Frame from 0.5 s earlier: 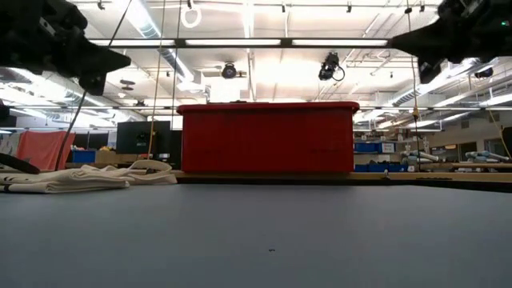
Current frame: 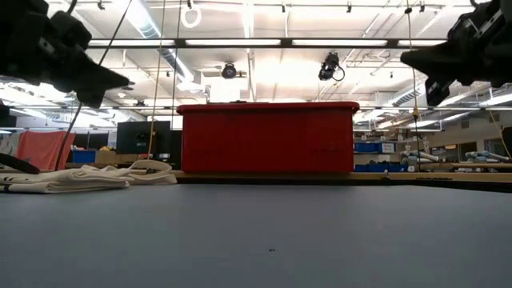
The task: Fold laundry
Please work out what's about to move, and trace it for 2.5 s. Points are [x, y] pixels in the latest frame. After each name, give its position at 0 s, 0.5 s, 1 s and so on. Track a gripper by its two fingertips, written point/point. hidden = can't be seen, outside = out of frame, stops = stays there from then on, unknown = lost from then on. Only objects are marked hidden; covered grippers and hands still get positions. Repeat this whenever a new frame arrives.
robot's right gripper: [400, 57]/[400, 57] [402, 76]/[400, 79] stops

